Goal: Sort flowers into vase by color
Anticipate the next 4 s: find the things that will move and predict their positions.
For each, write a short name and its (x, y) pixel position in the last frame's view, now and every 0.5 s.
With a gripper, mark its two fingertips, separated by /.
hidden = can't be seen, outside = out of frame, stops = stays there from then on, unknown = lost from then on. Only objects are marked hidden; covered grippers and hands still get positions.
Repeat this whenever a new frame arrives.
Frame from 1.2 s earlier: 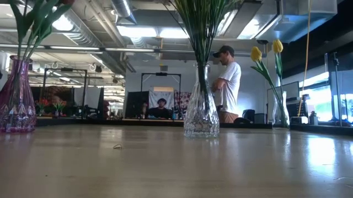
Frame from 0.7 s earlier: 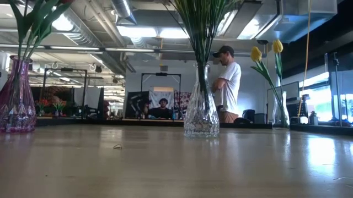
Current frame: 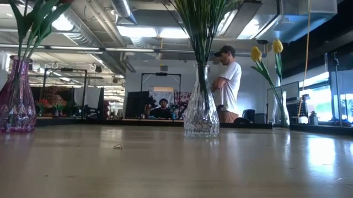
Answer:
purple glass vase: (17, 96) (17, 96) (17, 96) (17, 96) (16, 96) (11, 95) (7, 95) stops
red tulips with green leaves: (31, 36) (31, 36) (31, 36) (31, 36) (30, 36) (23, 35) (17, 33) stops
robot's left gripper: outside outside (72, 31)/(72, 31) (82, 52)/(82, 52) (91, 52)/(91, 52) (95, 43)/(95, 43) stops
robot's right gripper: outside outside outside outside outside (254, 7)/(254, 7) (276, 31)/(276, 31) (271, 60)/(270, 60) (270, 61)/(270, 61)

